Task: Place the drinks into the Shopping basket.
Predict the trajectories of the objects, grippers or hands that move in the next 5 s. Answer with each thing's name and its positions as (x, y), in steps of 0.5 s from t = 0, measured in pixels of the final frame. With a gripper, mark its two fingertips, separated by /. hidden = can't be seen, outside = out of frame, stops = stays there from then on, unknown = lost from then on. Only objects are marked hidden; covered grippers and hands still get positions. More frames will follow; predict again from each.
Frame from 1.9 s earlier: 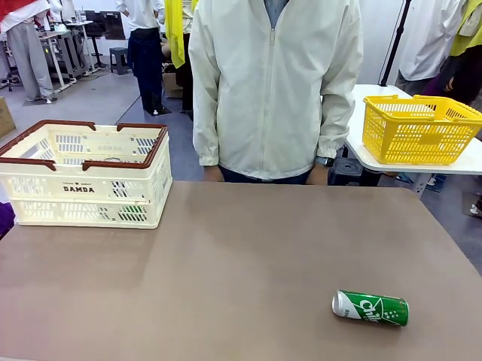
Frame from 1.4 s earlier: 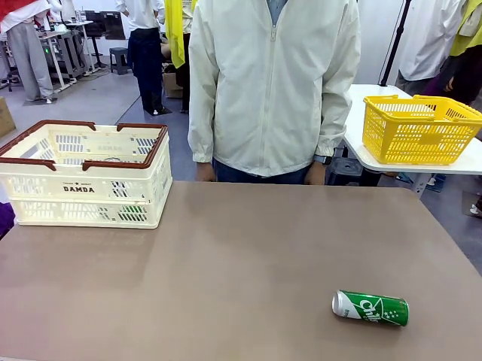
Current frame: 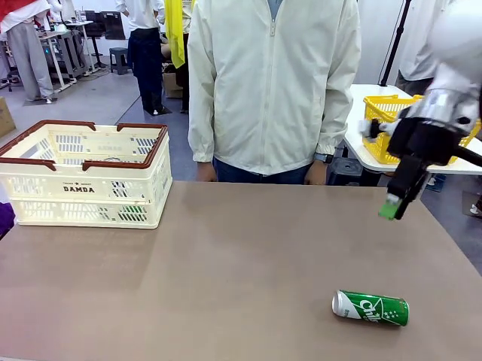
green soda can: (371, 308) (371, 308) (371, 308) (371, 308) (371, 308) (371, 308) (370, 306) (370, 307) (371, 308) (372, 305) (362, 299)
robot's right gripper: (397, 219)/(385, 215) (380, 226)/(386, 252) (377, 228)/(381, 251) (359, 248)/(368, 278) (358, 278)/(370, 307) (353, 279)/(362, 309) (348, 288)/(360, 318) (352, 297)/(364, 327) (362, 311)/(373, 336) (366, 317)/(374, 336) (363, 310)/(361, 325)

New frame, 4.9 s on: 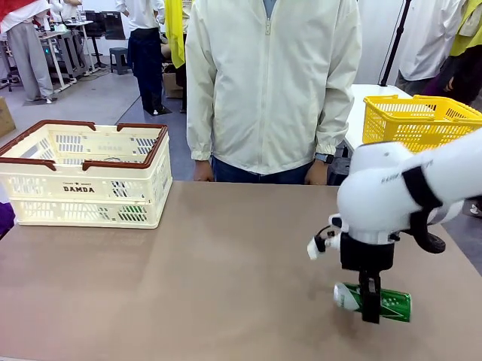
green soda can: (373, 302) (317, 284) (261, 265) (224, 256) (216, 262) (212, 265) (214, 264) (218, 264) stops
robot's right gripper: (369, 317)/(370, 333) (292, 259)/(275, 261) (221, 259)/(201, 257) (226, 260)/(205, 257) (221, 273)/(199, 269) (219, 273)/(194, 269) (225, 269)/(190, 263) (232, 265)/(198, 259) (243, 257)/(208, 249) (269, 242)/(240, 220) (346, 201)/(341, 160)

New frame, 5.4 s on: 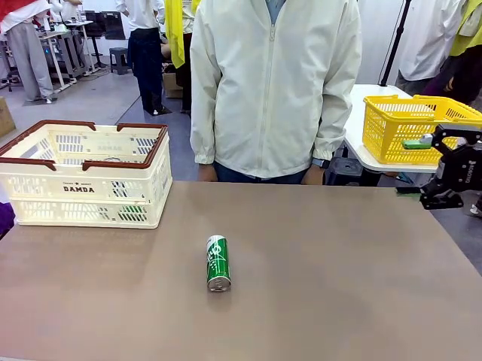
robot's left gripper: outside outside outside outside/(3, 134) (158, 166)/(142, 183) (190, 210)/(165, 218) (220, 225)/(183, 227) (227, 237)/(187, 238) (231, 242)/(192, 243) (233, 261)/(196, 264) (237, 267)/(202, 268)
robot's right gripper: (397, 190)/(402, 146) (420, 181)/(430, 134) (461, 170)/(479, 120) (457, 170)/(474, 121) stops

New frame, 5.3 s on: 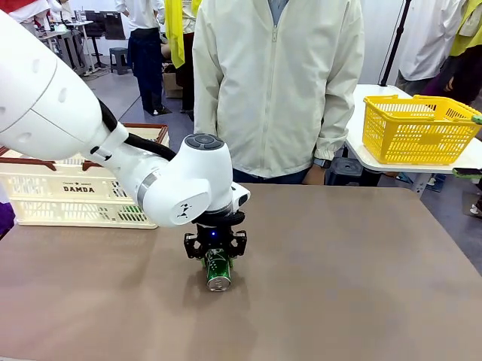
green soda can: (218, 264) (190, 224) (162, 184) (133, 144) (87, 124) (48, 110) (44, 121) (55, 136) (67, 163) (72, 173) hidden
robot's left gripper: (232, 265)/(206, 265) (227, 265)/(210, 265) (221, 203)/(203, 203) (164, 146)/(145, 145) (163, 142)/(146, 142) (70, 119)/(56, 120) (68, 127)/(54, 128) (77, 143)/(63, 144) (84, 173)/(70, 173) (88, 178)/(74, 179) (90, 163)/(63, 164)

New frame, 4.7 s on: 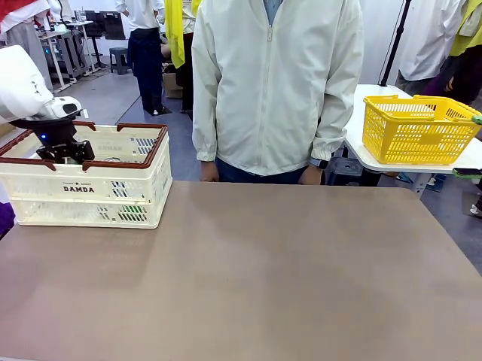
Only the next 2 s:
robot's left gripper: (90, 175)/(70, 177) (84, 144)/(57, 146) (47, 59)/(33, 79) outside/(6, 112) outside/(7, 155)

